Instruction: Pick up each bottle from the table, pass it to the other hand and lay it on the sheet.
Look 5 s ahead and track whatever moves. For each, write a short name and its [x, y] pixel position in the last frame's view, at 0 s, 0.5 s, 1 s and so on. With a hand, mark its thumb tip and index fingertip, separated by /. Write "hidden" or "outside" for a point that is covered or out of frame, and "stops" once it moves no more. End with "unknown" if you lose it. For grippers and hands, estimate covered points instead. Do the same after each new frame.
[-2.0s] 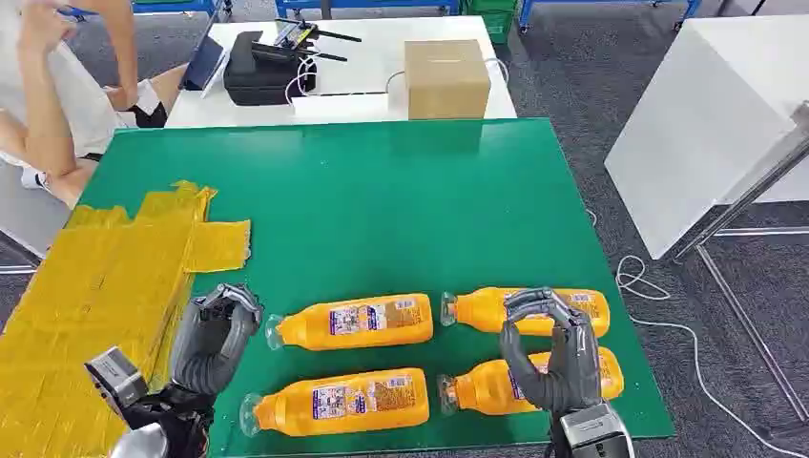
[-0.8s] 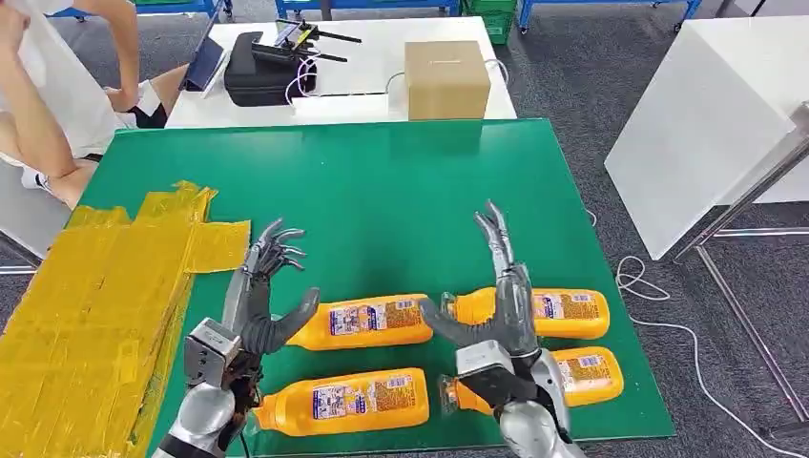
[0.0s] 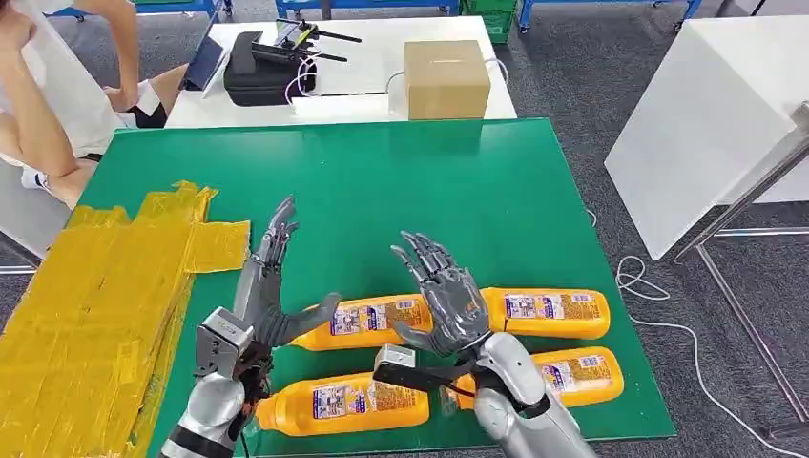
orange detergent bottle: [354, 323] [354, 323] [355, 320] [355, 319] [356, 318] [360, 306] [373, 247] [435, 203] [436, 197] [397, 215] [361, 232]
left robot hand: [336, 296]/[292, 199] [354, 283]/[311, 182] [360, 277]/[319, 178] [367, 276]/[327, 177] [372, 276]/[331, 178] [370, 276]/[331, 177] [365, 281]/[324, 181] [361, 283]/[319, 180] [364, 283]/[328, 185] [373, 282]/[346, 195] [380, 280]/[362, 201]
right robot hand: [396, 328]/[393, 248] [373, 337]/[356, 258] [366, 333]/[353, 269] [364, 339]/[364, 286] [367, 339]/[369, 285] [374, 332]/[375, 281] [383, 290]/[399, 229] [431, 251]/[466, 198] [432, 250]/[469, 194] [403, 274]/[428, 208] [377, 295]/[392, 222]
person's right hand: [25, 20]/[35, 28] [23, 16]/[32, 23] [9, 13]/[16, 15] [13, 13]/[21, 16] [15, 15]/[23, 19] [18, 19]/[28, 25] [22, 35]/[30, 46] [28, 32]/[37, 49] [28, 26]/[38, 46] [24, 19]/[36, 37] [19, 12]/[32, 29]

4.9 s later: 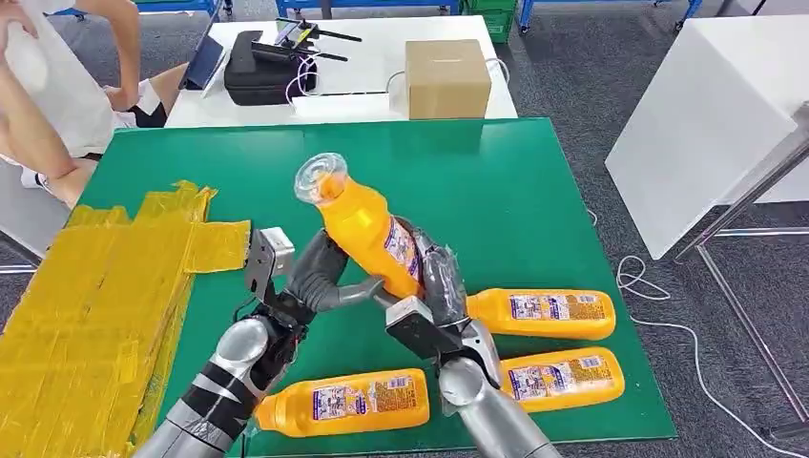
orange detergent bottle: [365, 229] [345, 245] [336, 257] [342, 265] [346, 268] [347, 267] [348, 267] [348, 267] [324, 253] [236, 221] [174, 198]
left robot hand: [380, 281]/[360, 202] [377, 276]/[367, 194] [355, 272]/[341, 190] [344, 256]/[347, 213] [348, 252]/[350, 228] [350, 251]/[351, 229] [350, 251]/[351, 229] [350, 251]/[351, 229] [316, 230]/[312, 213] [249, 203]/[229, 192] [232, 222]/[216, 177]
right robot hand: [379, 294]/[396, 219] [368, 302]/[375, 233] [357, 305]/[363, 238] [357, 309]/[366, 246] [360, 311]/[371, 250] [361, 310]/[373, 250] [362, 310]/[373, 249] [361, 308]/[373, 248] [359, 301]/[391, 224] [371, 294]/[421, 207] [383, 286]/[446, 198]
person's right hand: [22, 13]/[34, 30] [11, 8]/[24, 22] [15, 6]/[27, 17] [13, 6]/[25, 17] [14, 6]/[25, 17] [21, 8]/[35, 17] stops

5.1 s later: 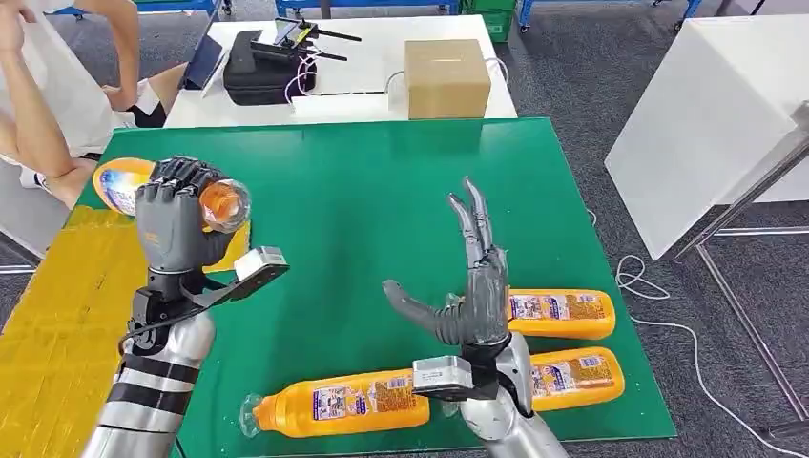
orange detergent bottle: [164, 194] [164, 194] [159, 232] [153, 271] [162, 262] [161, 268] [166, 270] [166, 273] [166, 275] [168, 275] [202, 148]
orange detergent bottle: [339, 404] [339, 404] [339, 404] [339, 404] [339, 404] [339, 404] [339, 404] [339, 404] [338, 399] [334, 389] [337, 359]
left robot hand: [231, 228]/[217, 175] [238, 228]/[240, 180] [231, 249]/[231, 209] [225, 271]/[221, 239] [222, 270]/[221, 224] [227, 264]/[219, 218] [254, 246]/[224, 184] [266, 226]/[199, 153] [248, 216]/[174, 143] [237, 211]/[160, 141] [235, 209]/[157, 141]
right robot hand: [386, 285]/[451, 196] [387, 283]/[455, 191] [389, 285]/[455, 192] [391, 287]/[455, 194] [390, 288]/[454, 194] [388, 289]/[450, 195] [376, 314]/[419, 219] [358, 371]/[361, 276] [356, 407]/[337, 321] [358, 412]/[333, 336] [357, 392]/[333, 336]
person's right hand: [22, 9]/[35, 20] [25, 9]/[40, 20] [25, 9]/[40, 20] [24, 9]/[39, 20] [28, 12]/[43, 23] [30, 12]/[41, 19] [31, 13]/[42, 23] [26, 12]/[40, 28] [48, 70]/[53, 96] [111, 217]/[93, 267] [162, 138]/[185, 175]

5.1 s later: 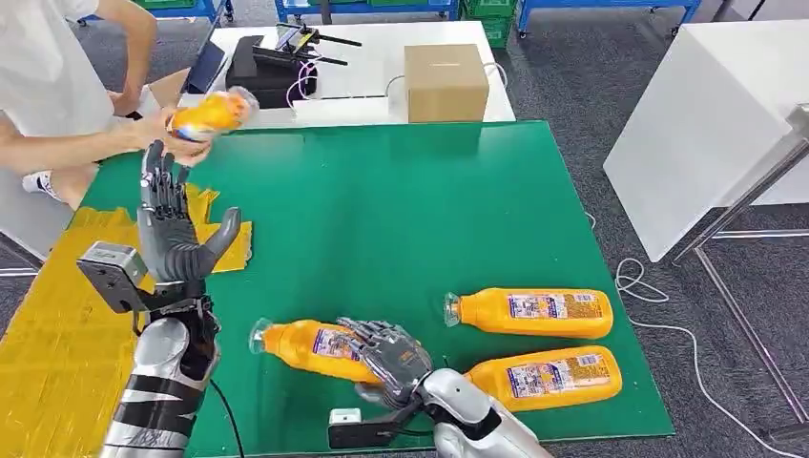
orange detergent bottle: [338, 352] [339, 347] [341, 339] [354, 321] [368, 306] [375, 299] [383, 292] [386, 290] stops
left robot hand: [235, 209]/[157, 142] [235, 210]/[157, 143] [235, 211]/[157, 143] [235, 211]/[155, 144] [235, 214]/[155, 147] [231, 219]/[151, 153] [228, 223]/[146, 159] [226, 225]/[143, 161] [225, 224]/[142, 159] [229, 216]/[145, 152] [240, 209]/[159, 144]
right robot hand: [356, 387]/[334, 335] [354, 372]/[336, 330] [346, 355]/[339, 325] [364, 358]/[354, 314] [377, 334]/[364, 290] [377, 342]/[368, 283] [377, 350]/[371, 277] [381, 343]/[388, 266] [389, 326]/[412, 252] [399, 313]/[424, 245] [400, 310]/[419, 244]
person's right hand: [172, 111]/[206, 143] [196, 134]/[233, 157] [169, 71]/[183, 78] [174, 81]/[192, 96] stops

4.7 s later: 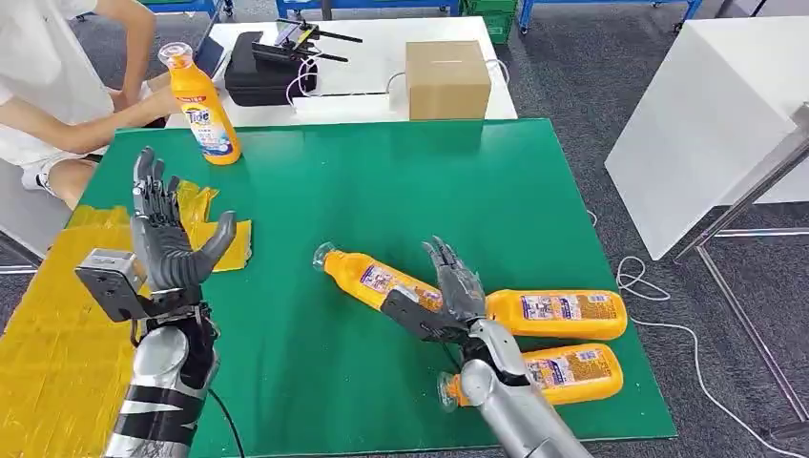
orange detergent bottle: [388, 287] [384, 282] [388, 266] [389, 266] [392, 268] [394, 269] [394, 273] [393, 275] [391, 273] [382, 261] [382, 241]
left robot hand: [231, 213]/[148, 148] [245, 206]/[166, 142] [255, 195]/[176, 132] [265, 194]/[193, 128] [267, 192]/[197, 128] [270, 190]/[200, 127] [274, 190]/[204, 126] [276, 192]/[207, 127] [279, 193]/[208, 128] [279, 198]/[209, 132] [282, 209]/[211, 139]
right robot hand: [402, 311]/[425, 244] [399, 309]/[415, 244] [402, 294]/[416, 243] [402, 292]/[406, 245] [404, 293]/[407, 248] [405, 294]/[409, 248] [407, 296]/[412, 248] [409, 297]/[416, 250] [410, 295]/[420, 251] [409, 290]/[418, 243] [409, 282]/[425, 227]
person's right hand: [172, 86]/[192, 99] [172, 86]/[192, 99] [172, 86]/[192, 99] [172, 86]/[192, 99] [173, 85]/[198, 96] [177, 84]/[213, 94] [177, 84]/[212, 94] [174, 85]/[199, 96] [174, 85]/[197, 96] [174, 85]/[196, 96] [176, 79]/[204, 74]

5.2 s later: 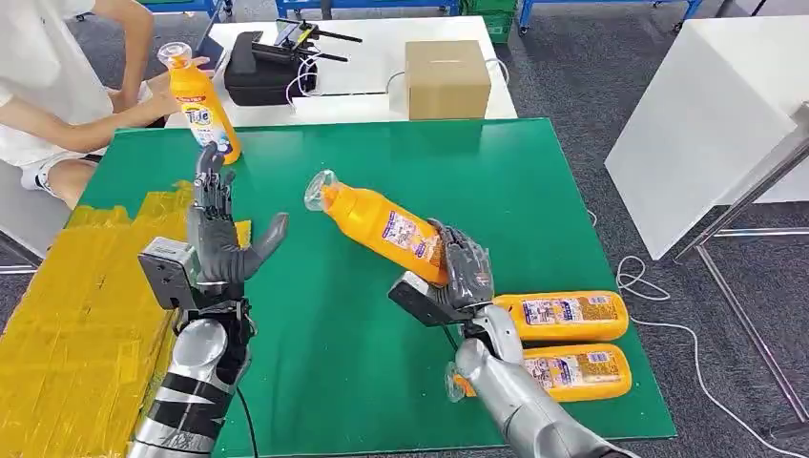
orange detergent bottle: [386, 232] [393, 224] [412, 204] [405, 196] [376, 207] [343, 224] [310, 242] [297, 245] [301, 242] [247, 210] [211, 245]
left robot hand: [284, 214]/[212, 143] [291, 218]/[221, 146] [335, 265]/[317, 178] [356, 286]/[359, 196] [352, 285]/[356, 198] [342, 279]/[346, 195] [331, 273]/[336, 192] [327, 264]/[339, 214] [334, 254]/[331, 218] [279, 230]/[253, 192] [227, 258]/[222, 215]
right robot hand: [411, 277]/[431, 221] [421, 275]/[437, 219] [424, 259]/[456, 208] [414, 254]/[450, 201] [393, 264]/[423, 206] [369, 281]/[392, 220] [346, 298]/[361, 233] [336, 302]/[346, 235] [341, 299]/[354, 232] [393, 276]/[447, 189] [445, 297]/[488, 220]
person's right hand: [177, 76]/[209, 59] [174, 85]/[197, 91] [173, 86]/[194, 95] stops

